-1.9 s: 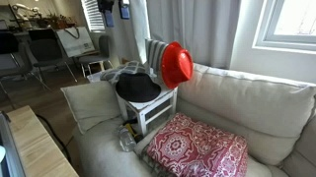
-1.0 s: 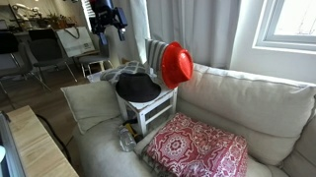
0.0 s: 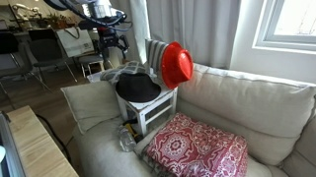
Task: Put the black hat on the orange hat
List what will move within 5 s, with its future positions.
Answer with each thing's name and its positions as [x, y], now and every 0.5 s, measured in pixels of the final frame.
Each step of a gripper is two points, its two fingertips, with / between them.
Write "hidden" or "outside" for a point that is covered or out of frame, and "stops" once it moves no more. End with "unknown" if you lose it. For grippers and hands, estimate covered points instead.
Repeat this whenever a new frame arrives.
black hat: [138, 88] [138, 88] [138, 88] [137, 88] [137, 88] [138, 87] [138, 86] [151, 82] [168, 71] [182, 55] [186, 53]
gripper: [125, 59]/[107, 62] [127, 67]/[110, 70] [131, 72]/[116, 76] [128, 76]/[118, 78] [125, 76]/[123, 77] [127, 74]/[126, 74] [133, 69]/[131, 69] [147, 60]/[145, 60] [163, 48]/[162, 48] [181, 32]/[179, 32] [187, 33]/[185, 33]

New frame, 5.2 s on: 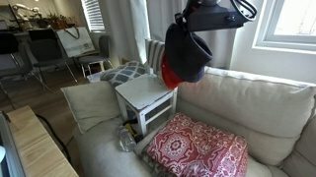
black hat: [187, 53] [185, 57] [182, 61] [179, 64] [174, 64] [175, 67] stops
gripper: [187, 34]/[186, 34] [184, 39]/[182, 39] [188, 46]/[186, 46] [182, 54]/[181, 54] [180, 58]/[177, 57] [183, 60]/[171, 56] [191, 59]/[175, 53] [196, 49]/[179, 43] [186, 45]/[169, 40] [179, 46]/[162, 42] [178, 47]/[163, 44]

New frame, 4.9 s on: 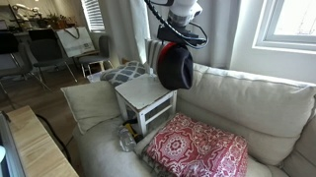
black hat: [175, 67] [173, 66] [175, 66] [175, 65] [176, 66] [176, 66] [176, 66] [176, 65] [177, 66] [181, 65] [199, 76]
orange hat: [173, 65] [171, 64] [173, 64] [173, 64] [173, 64] [173, 65] [173, 65] [173, 65] [174, 65] [178, 65] [194, 77]
gripper: [179, 47]/[163, 44] [174, 45]/[164, 43] [175, 45]/[159, 42] [175, 43]/[158, 40] [171, 44]/[159, 42] [173, 45]/[156, 42] [170, 49]/[156, 44] [165, 50]/[159, 48] [163, 51]/[162, 50] [169, 48]/[168, 47] [185, 54]/[184, 54]

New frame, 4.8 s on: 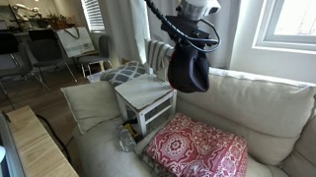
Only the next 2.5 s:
black hat: [189, 68] [213, 90] [227, 121] [209, 126] [194, 130] [188, 134]
orange hat: [185, 68] [207, 91] [221, 123] [205, 129] [193, 134] [188, 136]
gripper: [177, 49]/[176, 48] [196, 66]/[195, 66] [201, 98]/[200, 98] [177, 116]/[176, 115] [169, 118]/[164, 117] [176, 117]/[160, 112]

